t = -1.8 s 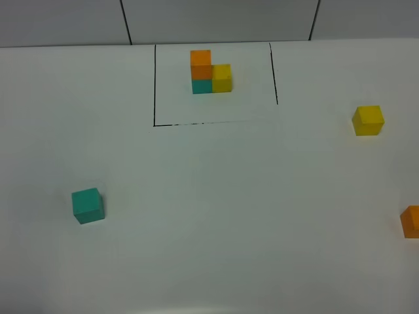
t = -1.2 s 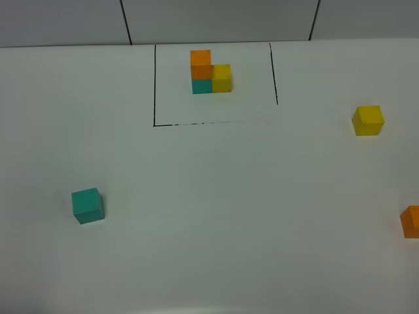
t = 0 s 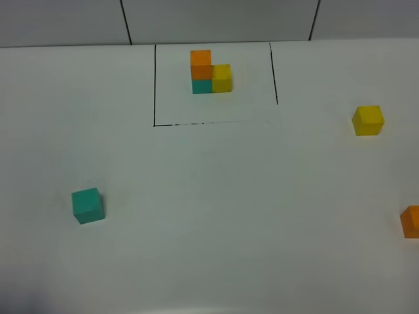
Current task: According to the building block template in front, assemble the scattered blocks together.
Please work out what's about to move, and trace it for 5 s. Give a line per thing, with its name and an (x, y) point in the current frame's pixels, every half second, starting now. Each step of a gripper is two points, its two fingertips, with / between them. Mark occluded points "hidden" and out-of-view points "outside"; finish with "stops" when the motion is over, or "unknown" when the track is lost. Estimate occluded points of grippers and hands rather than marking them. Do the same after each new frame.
teal cube: (88, 206) (88, 206) (88, 206) (88, 206) (88, 206) (88, 206) (90, 206) (92, 195) (127, 176) (182, 163) (207, 162)
left gripper: outside outside (69, 216)/(9, 230) (75, 217)/(15, 233) (92, 208)/(34, 224) (109, 201)/(53, 215) (109, 205)/(68, 214) (104, 199)/(78, 195) (138, 185)/(116, 170) (185, 178)/(177, 158) (204, 180)/(207, 157)

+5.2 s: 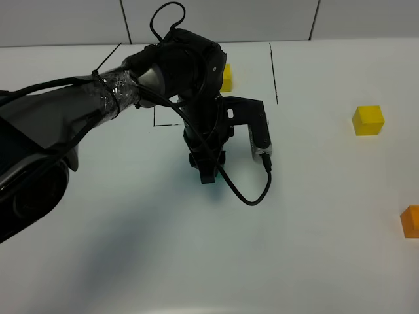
left gripper: (208, 182)/(210, 158) (211, 187)/(214, 163) (211, 188)/(214, 164) (212, 188)/(214, 163) (213, 192)/(216, 150) (208, 161)/(197, 127) (162, 131)/(126, 101) (122, 124)/(77, 97) outside outside outside

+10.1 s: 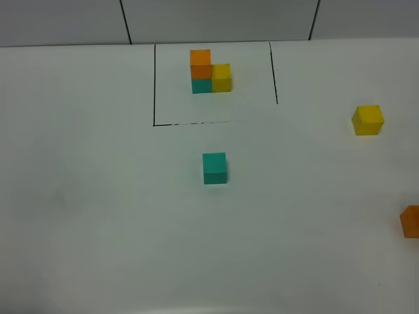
yellow cube: (368, 120) (368, 120) (368, 120) (368, 120) (371, 123) (366, 134) (317, 147) (264, 159) (257, 165) (251, 168) (249, 167)
right gripper: outside outside (366, 118)/(417, 116) (355, 118)/(406, 116) (352, 128)/(393, 124) (356, 140)/(377, 127) (316, 160)/(322, 139) (273, 181)/(266, 155) (265, 184)/(259, 159) (259, 185)/(254, 162) (257, 186)/(252, 162)

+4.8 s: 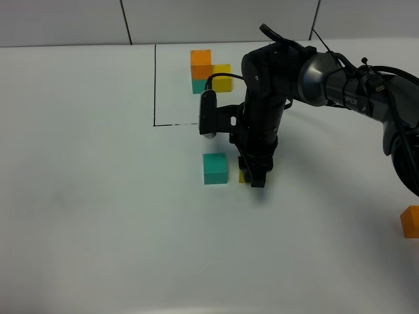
yellow cube: (250, 167) (247, 167) (244, 167) (242, 167) (240, 167) stops
right gripper: (258, 186)/(253, 162) (255, 187)/(250, 162) (252, 187)/(247, 163) (250, 188)/(245, 163) (247, 189)/(243, 163) (247, 190)/(242, 164) (247, 190)/(242, 164) (246, 190)/(241, 164) (246, 190)/(241, 164) (239, 191)/(237, 151) (284, 179)/(303, 148)

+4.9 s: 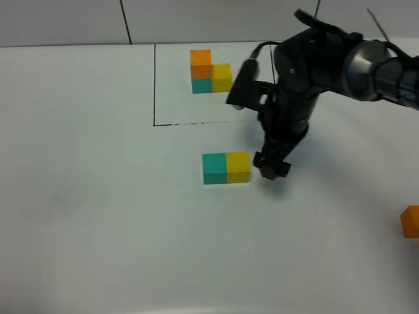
orange cube: (416, 222) (416, 222) (416, 222) (416, 222) (413, 210) (334, 178) (248, 153) (220, 150) (215, 150) (214, 154) (215, 157)
right gripper: (268, 177)/(282, 141) (368, 189)/(414, 183) (392, 208)/(418, 204) (394, 223)/(418, 219) (398, 218)/(418, 208) (332, 196)/(338, 175) (257, 177)/(251, 149) (229, 171)/(223, 145) (224, 169)/(218, 145) (223, 172)/(217, 147) (223, 175)/(217, 150)

